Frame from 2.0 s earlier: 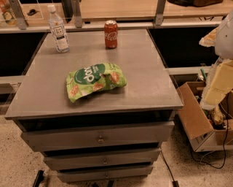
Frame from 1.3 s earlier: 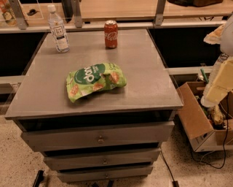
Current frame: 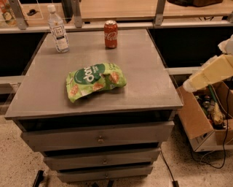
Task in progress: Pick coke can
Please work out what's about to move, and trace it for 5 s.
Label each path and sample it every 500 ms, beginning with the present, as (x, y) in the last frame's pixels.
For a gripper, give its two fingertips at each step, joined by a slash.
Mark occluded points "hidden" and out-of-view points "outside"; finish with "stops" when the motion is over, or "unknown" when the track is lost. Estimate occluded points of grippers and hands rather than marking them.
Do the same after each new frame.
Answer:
gripper with yellow fingers: (186, 87)/(190, 80) (180, 74)/(184, 68) (177, 68)/(181, 63) (173, 64)/(177, 59) (164, 56)/(168, 52) (155, 49)/(159, 45) (148, 42)/(153, 39) (143, 37)/(146, 34) (137, 34)/(140, 32) (131, 33)/(134, 30) (128, 35)/(132, 31)

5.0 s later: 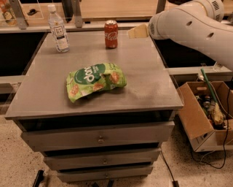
gripper with yellow fingers: (128, 35)/(132, 31) (122, 37)/(127, 33) (118, 39)/(125, 35) (116, 40)/(124, 35) (114, 41)/(123, 35) (110, 41)/(121, 35) (106, 41)/(118, 34) (103, 40)/(117, 33) (100, 38)/(116, 32) (101, 39)/(117, 33) (102, 39)/(118, 34)

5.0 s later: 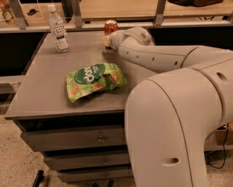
red Coca-Cola can: (111, 34) (113, 34) (115, 35) (118, 36) (123, 34) (129, 34) (135, 35) (140, 35) (142, 31) (143, 27) (141, 23)
gripper with yellow fingers: (102, 39)/(118, 34) (105, 39)/(118, 35) (107, 40)/(120, 36) (110, 41)/(124, 36) (115, 40)/(129, 35) (120, 40)/(134, 35) (126, 41)/(139, 35) (132, 39)/(142, 34) (134, 37)/(143, 31) (134, 35)/(143, 28) (134, 33)/(142, 25)

